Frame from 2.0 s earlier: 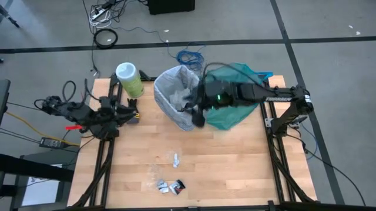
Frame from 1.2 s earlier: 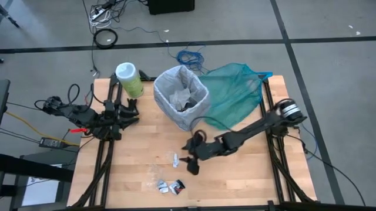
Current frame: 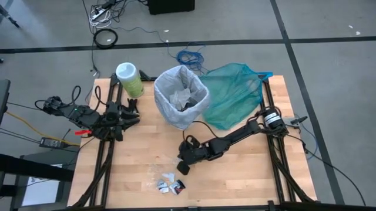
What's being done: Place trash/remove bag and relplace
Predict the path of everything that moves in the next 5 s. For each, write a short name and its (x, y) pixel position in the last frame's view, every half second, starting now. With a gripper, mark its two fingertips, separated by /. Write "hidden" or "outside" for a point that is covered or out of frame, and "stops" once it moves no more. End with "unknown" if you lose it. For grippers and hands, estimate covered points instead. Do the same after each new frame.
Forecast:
white paper scrap: (169, 176) (170, 177) (170, 178) (170, 178) (171, 180) (172, 182) (174, 183) (168, 151) (171, 115) (182, 97) (184, 99)
robot's right gripper: (178, 157)/(178, 157) (176, 172)/(176, 167) (176, 177)/(175, 166) (162, 167)/(160, 157) (168, 179)/(167, 171) (172, 181)/(172, 173) (174, 173)/(174, 173) (163, 162)/(163, 162) (175, 104)/(175, 104) (185, 95)/(186, 90) (194, 123)/(195, 114)

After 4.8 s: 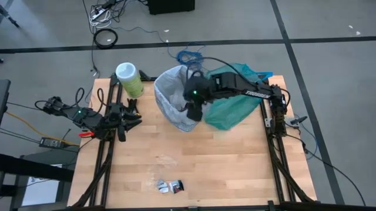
black and silver wrapper: (176, 186) (176, 186) (176, 186) (176, 186) (176, 186) (176, 186) (176, 187) (176, 187) (171, 197) stops
robot's left gripper: (141, 117)/(142, 121) (142, 118)/(142, 122) (141, 118)/(142, 122) (142, 119)/(142, 124) (142, 120)/(142, 124) (142, 121)/(143, 125) (142, 121)/(143, 125) (142, 121)/(143, 125) (142, 121)/(143, 125) (153, 140)/(152, 142) (154, 177)/(154, 177)
robot's right gripper: (188, 108)/(191, 99) (202, 138)/(203, 130) (192, 184)/(194, 177) (185, 184)/(186, 178) (184, 190)/(185, 184) (181, 190)/(183, 183) (178, 183)/(180, 178) (180, 185)/(181, 181) (179, 187)/(179, 187) (182, 173)/(182, 173) (199, 152)/(199, 152)

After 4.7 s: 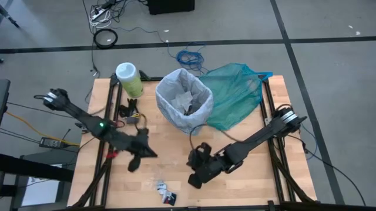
black and silver wrapper: (169, 198) (169, 198) (169, 198) (171, 195) (180, 182) (195, 168) (196, 168) hidden hidden hidden hidden
white and blue wrapper: (162, 188) hidden hidden hidden hidden hidden (183, 166) stops
clear plastic wrapper: (154, 175) hidden hidden hidden hidden hidden hidden hidden (174, 152) stops
clear plastic wrapper: (167, 161) (167, 161) (167, 161) (167, 161) (167, 161) hidden hidden hidden (175, 157) stops
robot's left gripper: (157, 157)/(157, 157) (150, 189)/(150, 189) (160, 202)/(160, 202) (168, 206)/(168, 207) (180, 186)/(180, 186) (197, 180)/(197, 180) (185, 175)/(185, 176) (166, 152)/(166, 153) (156, 138)/(156, 139) stops
robot's right gripper: (187, 164)/(187, 164) (201, 151)/(201, 151) (204, 153)/(204, 153) (209, 153)/(209, 153) (212, 153)/(212, 153) (214, 151)/(214, 151) (203, 169)/(207, 164) (192, 161)/(195, 157) (188, 172)/(188, 167) (194, 175)/(190, 169) (197, 175)/(190, 167)

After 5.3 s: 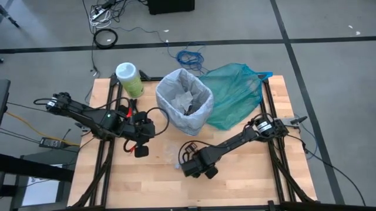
black and silver wrapper: (192, 148) (190, 150) (187, 97) (188, 92) (188, 102) (189, 111) stops
white and blue wrapper: (181, 165) (181, 165) (181, 165) (181, 165) (181, 165) (181, 165) (181, 165) (182, 165) (183, 167) (185, 172) (185, 172)
clear plastic wrapper: (173, 152) (174, 152) (175, 152) (175, 152) (175, 152) (175, 152) (175, 153) (177, 153) (178, 155) (179, 158) (178, 158)
robot's left gripper: (154, 136)/(154, 137) (151, 131)/(151, 132) (142, 115)/(142, 116) (147, 125)/(147, 127) (164, 137)/(164, 141) (166, 143)/(167, 146) (170, 147)/(170, 151) (172, 150)/(173, 155) (173, 153)/(173, 153) (178, 153)/(178, 153) (172, 153)/(172, 157)
robot's right gripper: (199, 161)/(198, 159) (195, 153)/(195, 153) (190, 81)/(190, 81) (186, 92)/(188, 83) (208, 81)/(212, 68) (219, 84)/(222, 72) (220, 92)/(222, 80) (218, 102)/(219, 89) (219, 105)/(219, 92) (223, 115)/(222, 104) (223, 125)/(222, 111)

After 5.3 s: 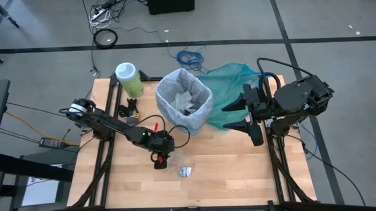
clear plastic wrapper: (177, 159) (171, 156) (176, 155) (176, 113) (178, 96) (181, 97) (182, 101) stops
robot's left gripper: (171, 151)/(170, 157) (167, 150)/(167, 156) (175, 156)/(175, 156) (180, 124)/(180, 124) (180, 87)/(180, 87) (178, 82)/(179, 88) (174, 78)/(175, 84) (127, 77)/(127, 84) (97, 84)/(97, 92) (99, 86)/(98, 94) (103, 88)/(102, 96)
robot's right gripper: (224, 126)/(222, 111) (223, 126)/(222, 112) (224, 127)/(223, 114) (226, 127)/(225, 115) (225, 124)/(225, 112) (226, 129)/(225, 118) (213, 149)/(213, 138) (179, 165)/(179, 156) (179, 165)/(181, 157) (177, 159)/(180, 152) (180, 161)/(182, 157)

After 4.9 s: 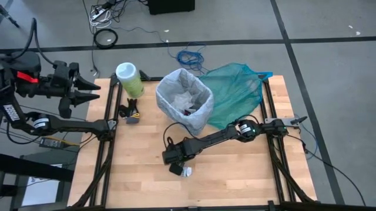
white and blue wrapper: (185, 172) (185, 180) (185, 189) (185, 189) (185, 189) (185, 189) (185, 189) (185, 189) (185, 189) (183, 192) (186, 174)
robot's left gripper: (103, 88)/(102, 96) (103, 86)/(103, 93) (111, 85)/(112, 93) (118, 90)/(119, 96) (120, 90)/(120, 97) (153, 121)/(151, 127) (170, 156)/(169, 162) (181, 182)/(181, 187) (180, 183)/(180, 188) (180, 191)/(180, 191) (182, 178)/(182, 178)
robot's right gripper: (179, 161)/(182, 155) (171, 166)/(171, 166) (176, 104)/(176, 104) (190, 90)/(191, 88) (189, 101)/(195, 89) (221, 123)/(223, 113) (234, 115)/(236, 105) (235, 116)/(235, 105) (236, 119)/(236, 108) stops

